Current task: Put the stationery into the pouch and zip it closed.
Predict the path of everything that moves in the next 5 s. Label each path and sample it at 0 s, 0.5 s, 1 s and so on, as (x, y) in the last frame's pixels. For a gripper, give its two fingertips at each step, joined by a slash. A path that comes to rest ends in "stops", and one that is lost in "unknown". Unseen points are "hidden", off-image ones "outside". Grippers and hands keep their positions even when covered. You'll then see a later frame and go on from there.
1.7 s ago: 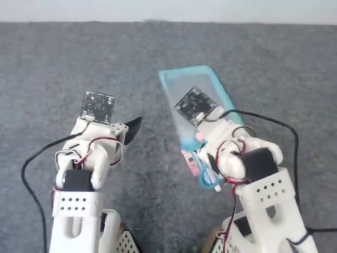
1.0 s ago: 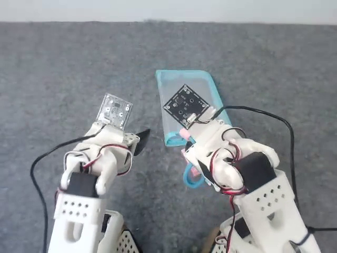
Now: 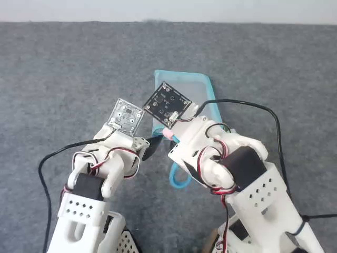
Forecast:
blue-trimmed mesh zip pouch: (186, 106) (196, 117) (205, 128) (215, 138) (194, 127) (168, 104) (148, 98) (144, 98) stops
left gripper: (136, 125)/(163, 135) (138, 124)/(167, 135) (140, 122)/(170, 134) (142, 121)/(173, 134) (138, 115)/(145, 116) (118, 107)/(125, 106) (101, 107)/(108, 106) (99, 109)/(104, 108) stops
right gripper: (176, 139)/(173, 144) (176, 149)/(172, 160) (176, 160)/(171, 176) (175, 170)/(170, 192) (185, 162)/(178, 182) (200, 141)/(190, 156) (203, 133)/(192, 146) (203, 134)/(191, 147) (222, 140)/(209, 149) (241, 146)/(228, 151) (241, 147)/(230, 151)

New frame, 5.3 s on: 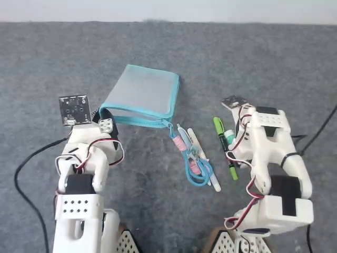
blue-trimmed mesh zip pouch: (142, 96) (156, 95) (164, 95) (166, 95) (173, 96) (176, 96) (168, 94) (164, 94) stops
green and white glue stick: (236, 149) (232, 143) (207, 143) (181, 142) (176, 128) (176, 117) (151, 78) (149, 77) stops
left gripper: (98, 109)/(103, 108) (119, 112)/(124, 113) (130, 114)/(135, 115) (133, 114)/(139, 116) (141, 116)/(146, 117) (150, 118)/(155, 119) (144, 116)/(149, 118) (133, 114)/(138, 116) (128, 113)/(133, 115) stops
right gripper: (241, 147)/(232, 151) (239, 145)/(230, 149) (216, 147)/(208, 152) (190, 144)/(182, 150) (183, 129)/(176, 135) (181, 111)/(172, 117) (182, 103)/(171, 109) (210, 125)/(199, 131) (229, 145)/(218, 150) (231, 151)/(222, 155) (231, 152)/(224, 155)

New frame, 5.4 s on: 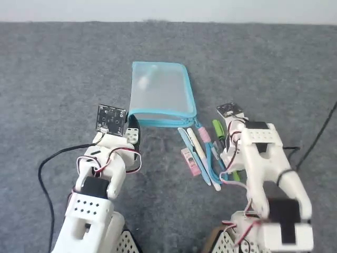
green and white glue stick: (148, 77) (148, 77) (148, 77) (147, 77) (147, 77) (147, 77) (147, 77) (142, 77) (141, 77) stops
green and black marker: (226, 150) (232, 134) (197, 148) (189, 128) (186, 126) (187, 144) (179, 121) hidden (156, 86) stops
right gripper: (230, 152)/(225, 155) (237, 142)/(233, 144) (204, 150)/(200, 154) (196, 131)/(192, 135) (193, 129)/(189, 132) (196, 146)/(192, 150) (183, 122)/(179, 125) (168, 105)/(161, 110) (197, 117)/(187, 122) (208, 151)/(198, 157) (208, 160)/(200, 164)

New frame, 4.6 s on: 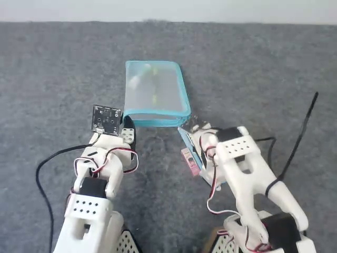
cream and lilac pen: (204, 160) (204, 160) (205, 158) (231, 159) (215, 152) (210, 145) (204, 138) (193, 132) (187, 128) (170, 120) (154, 106)
right gripper: (209, 159)/(199, 164) (207, 160)/(200, 164) (209, 160)/(204, 163) (232, 155)/(227, 159) (223, 154)/(220, 158) (212, 143)/(209, 148) (202, 134)/(199, 139) (193, 129)/(189, 135) (185, 124)/(182, 129) (173, 120)/(170, 124) (161, 114)/(155, 119)

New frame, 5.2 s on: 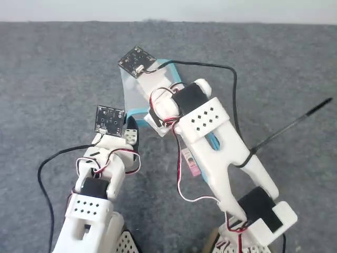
green and black marker: hidden hidden (155, 85) (155, 85) (155, 85) (155, 85) (155, 85) (155, 85) (155, 85) (157, 85) (162, 84)
cream and lilac pen: (150, 100) (150, 97) (149, 93) (149, 92) (149, 92) (149, 92) (149, 92) (149, 92) (149, 92) (148, 92) (146, 92)
light blue pen: (194, 155) hidden hidden hidden (202, 153) (209, 155) (207, 140) (196, 133) (185, 141) (179, 117) hidden
right gripper: (156, 111)/(150, 117) (174, 131)/(167, 137) (192, 152)/(184, 158) (200, 160)/(195, 164) (206, 159)/(201, 162) (218, 160)/(214, 164) (219, 147)/(215, 153) (207, 140)/(203, 145) (193, 142)/(190, 147) (180, 120)/(176, 125) (163, 126)/(155, 134)

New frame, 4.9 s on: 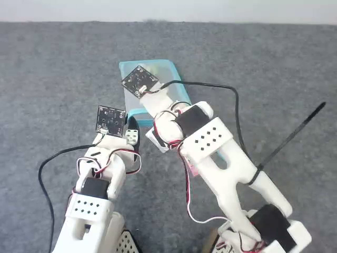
blue-trimmed mesh zip pouch: (155, 93) (154, 93) (167, 97) (157, 98) (163, 97) (164, 97) (164, 97) (164, 97) (159, 95) (150, 92) (146, 85)
green and white glue stick: hidden (135, 76) (150, 78) (146, 77) (148, 78) (148, 78) (148, 78) (147, 78) (140, 78) (129, 80) (120, 81)
green and black marker: (162, 84) (162, 84) (179, 89) (176, 91) (180, 89) (181, 89) (181, 89) (181, 89) hidden hidden (154, 72)
cream and lilac pen: (146, 92) (144, 91) (161, 93) (160, 94) (164, 93) (165, 93) (165, 93) (165, 93) hidden (154, 89) (144, 84)
light blue pen: hidden (161, 108) (172, 111) (163, 111) (169, 109) (171, 109) (171, 109) (171, 109) hidden (166, 101) (167, 95)
small pink lead case: (191, 162) (191, 162) hidden hidden hidden (199, 146) (182, 140) (175, 136) (181, 129) (185, 115) (187, 101)
left gripper: (127, 114)/(132, 116) (126, 114)/(131, 116) (135, 118)/(140, 120) (120, 116)/(125, 117) (131, 116)/(135, 118) (133, 116)/(137, 119) (133, 116)/(137, 119) (133, 116)/(137, 119) (134, 117)/(139, 119) (143, 119)/(147, 122) (155, 124)/(159, 128)
right gripper: (158, 124)/(151, 131) (183, 134)/(174, 143) (187, 151)/(179, 159) (187, 151)/(179, 159) (190, 157)/(183, 161) (201, 145)/(196, 149) (185, 140)/(180, 144) (177, 133)/(172, 138) (179, 122)/(173, 126) (184, 107)/(178, 111) (187, 95)/(181, 99)

